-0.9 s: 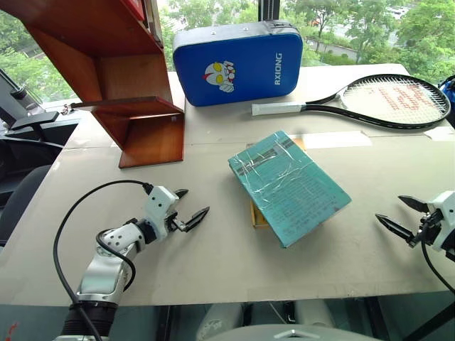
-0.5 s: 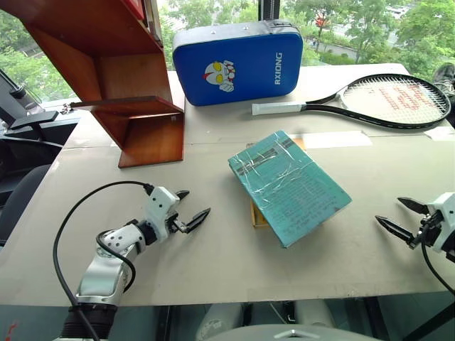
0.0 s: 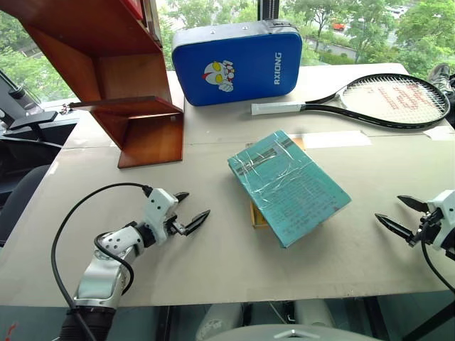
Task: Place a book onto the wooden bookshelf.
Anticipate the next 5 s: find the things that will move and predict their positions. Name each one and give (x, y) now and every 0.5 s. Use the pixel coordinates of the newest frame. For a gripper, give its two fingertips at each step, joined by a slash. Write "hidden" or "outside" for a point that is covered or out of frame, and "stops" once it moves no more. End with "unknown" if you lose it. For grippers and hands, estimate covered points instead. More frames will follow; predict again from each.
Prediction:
teal book: (288, 186) (288, 186) (288, 186) (269, 193) (269, 193) (267, 142) (266, 92) (262, 32) (186, 56) (136, 77) (133, 80)
left gripper: (189, 193)/(210, 210) (191, 188)/(208, 210) (189, 163)/(200, 195) (192, 169)/(200, 202) (213, 190)/(229, 203) (218, 159)/(231, 168) (224, 128)/(232, 132) (217, 77)/(222, 76) (160, 72)/(164, 77) (118, 74)/(123, 84) (99, 68)/(115, 88)
right gripper: (397, 196)/(375, 213) (392, 168)/(368, 184) (340, 180)/(338, 184) (309, 188)/(307, 192) (343, 173)/(334, 191) (349, 156)/(338, 179) (355, 139)/(343, 167) (358, 114)/(346, 144) (353, 85)/(343, 110) (350, 72)/(340, 93) (358, 86)/(346, 104)

